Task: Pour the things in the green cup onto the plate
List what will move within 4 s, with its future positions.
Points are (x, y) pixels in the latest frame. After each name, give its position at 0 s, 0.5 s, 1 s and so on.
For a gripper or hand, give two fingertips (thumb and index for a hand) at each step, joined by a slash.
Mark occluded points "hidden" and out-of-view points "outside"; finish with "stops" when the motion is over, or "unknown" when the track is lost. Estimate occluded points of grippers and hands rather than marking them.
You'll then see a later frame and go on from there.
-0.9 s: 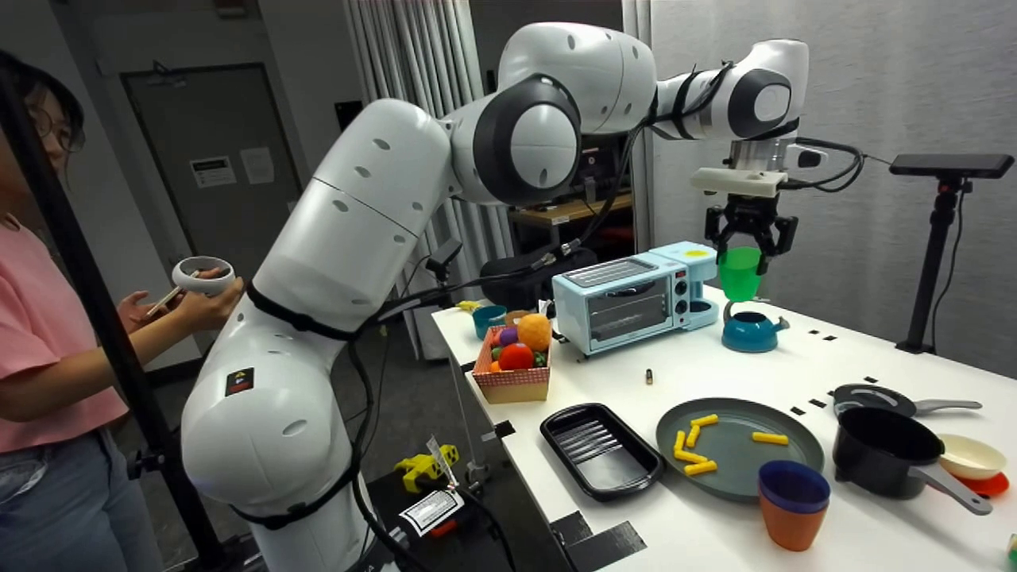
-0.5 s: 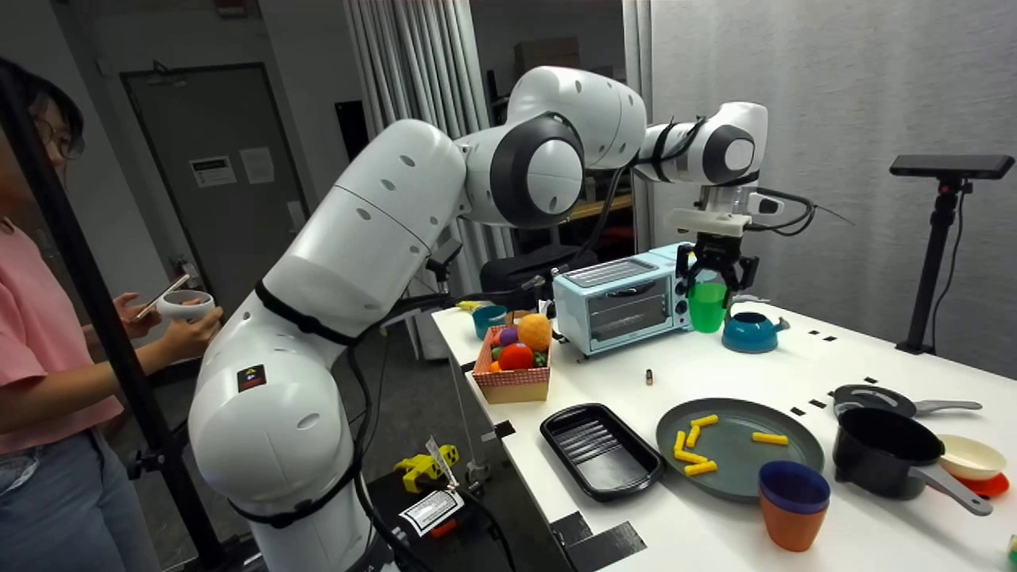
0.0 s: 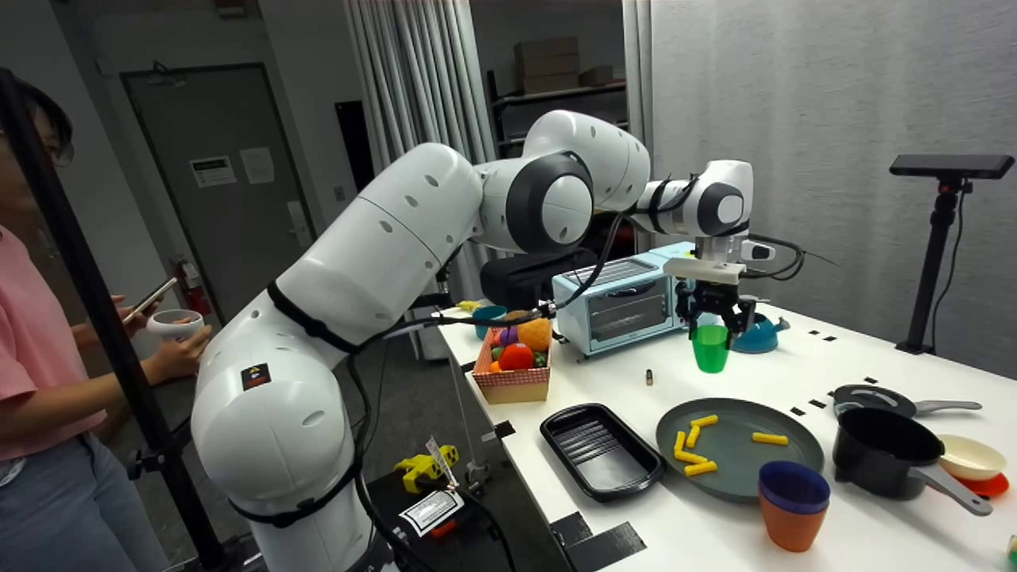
green plastic cup: (710, 348) (715, 373) stops
human hand on the left: (125, 297)/(157, 304) (121, 302)/(154, 304) (121, 302)/(153, 298) (116, 296)/(148, 290) (114, 287)/(136, 285) (99, 256)/(116, 255) (33, 235)/(50, 234) outside outside
human hand on the right: (173, 323)/(210, 329) (170, 327)/(214, 330) (163, 320)/(212, 318) (137, 301)/(184, 298) (82, 292)/(125, 292) (24, 296)/(75, 300) outside outside outside
gripper: (729, 348)/(696, 340) (734, 374)/(701, 365) (739, 377)/(697, 365) (739, 367)/(698, 356) (739, 342)/(697, 333) (734, 343)/(691, 333) (733, 353)/(690, 341) stops

